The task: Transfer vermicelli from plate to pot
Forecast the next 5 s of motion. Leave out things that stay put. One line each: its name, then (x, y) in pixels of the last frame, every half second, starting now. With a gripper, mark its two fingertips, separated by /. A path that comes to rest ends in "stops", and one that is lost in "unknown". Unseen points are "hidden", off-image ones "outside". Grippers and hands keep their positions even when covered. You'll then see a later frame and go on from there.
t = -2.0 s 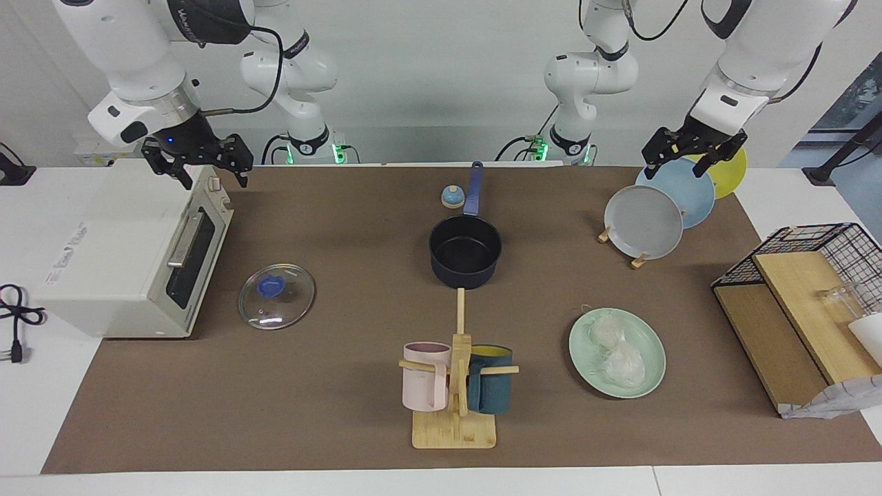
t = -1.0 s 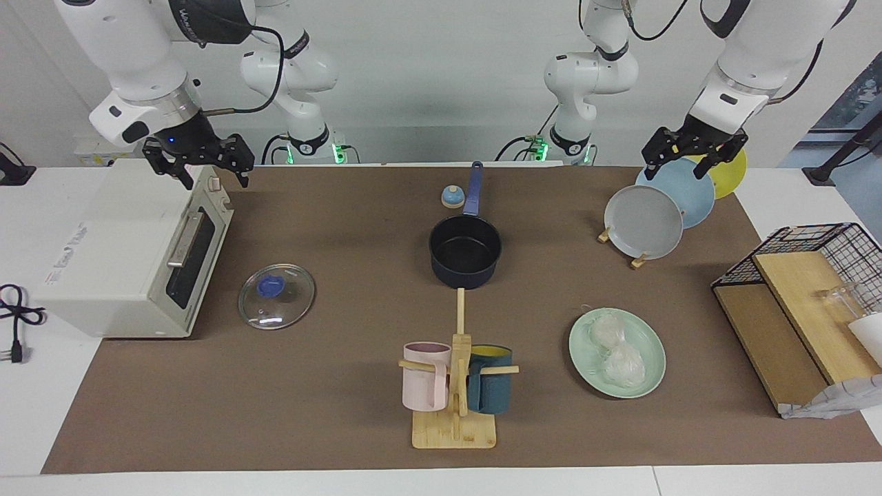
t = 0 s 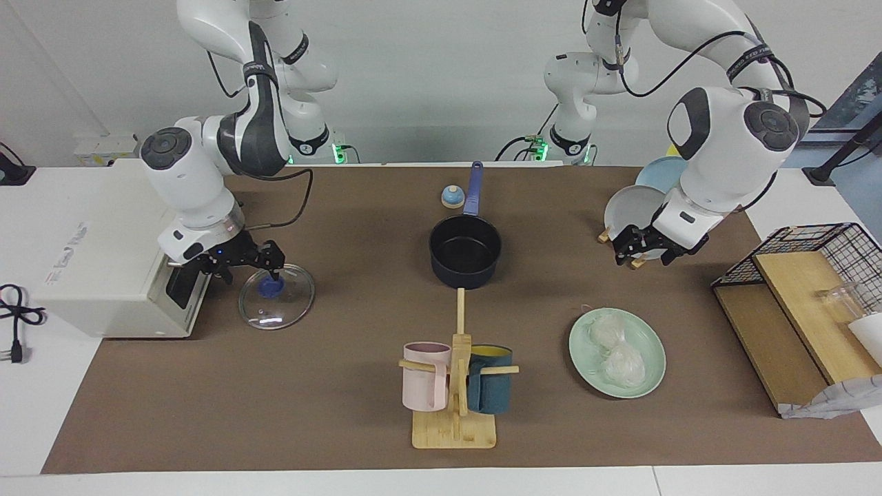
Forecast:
white vermicelli bundle: (619, 353) (619, 353) (619, 354) (619, 354) (619, 356) (620, 357) (608, 313) (519, 259) (470, 238) (466, 250) (467, 256)
glass lid with blue knob: (276, 296) (276, 296) (276, 296) (276, 296) (276, 296) (276, 296) (272, 292) (264, 268) (272, 242) (303, 229) (354, 231)
robot's left gripper: (618, 296)/(659, 295) (606, 330)/(645, 328) (607, 329)/(646, 328) (598, 336)/(635, 335) (594, 337)/(626, 337) (608, 340)/(616, 340) (609, 292)/(616, 292) (508, 222)/(516, 222) (456, 217)/(463, 217) (458, 239)/(465, 240) (459, 246)/(483, 246)
robot's right gripper: (240, 292)/(282, 286) (253, 307)/(293, 300) (258, 303)/(298, 296) (258, 298)/(297, 290) (259, 297)/(297, 286) (256, 298)/(291, 287) (266, 297)/(286, 290) (252, 275)/(271, 270) (263, 244)/(283, 238) (296, 232)/(317, 227) (355, 235)/(375, 231)

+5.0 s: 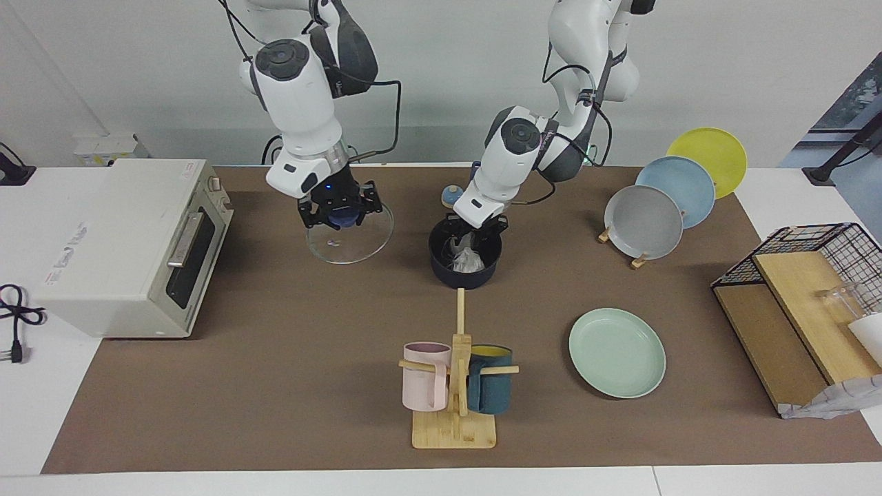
glass lid with blue knob: (349, 230) (418, 236) (464, 242) stops
robot's left gripper: (457, 246)/(479, 246) (525, 230)/(564, 230) (609, 200)/(651, 200) (624, 167)/(668, 166) (639, 168)/(684, 166) (641, 184)/(687, 182) (642, 171)/(688, 169) (641, 170)/(687, 168) (643, 170)/(688, 167) (648, 152)/(695, 150) (653, 134)/(701, 132)
robot's right gripper: (350, 234)/(370, 230) (415, 237)/(435, 234) (467, 245)/(485, 245) (456, 245)/(474, 246) (454, 245)/(471, 246) (456, 245)/(473, 246) (457, 246)/(475, 246) (451, 244)/(481, 245) (430, 248)/(470, 249) (290, 231)/(337, 233) (221, 187)/(271, 190)

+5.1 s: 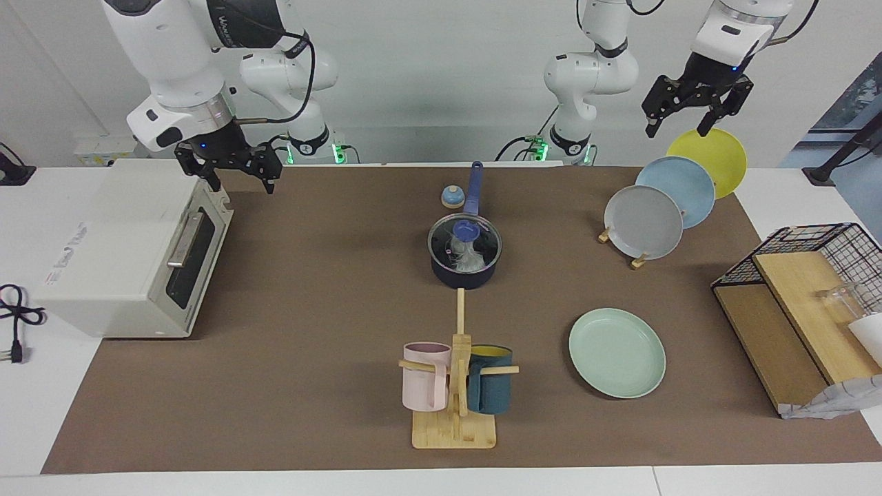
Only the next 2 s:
robot's left gripper: (653, 134)/(701, 132) (655, 139)/(702, 137) (639, 168)/(683, 166) (643, 170)/(688, 168) (644, 173)/(689, 171)
robot's right gripper: (219, 188)/(269, 190) (212, 187)/(262, 189) (185, 184)/(235, 185) (184, 179)/(234, 179) (187, 177)/(236, 177)

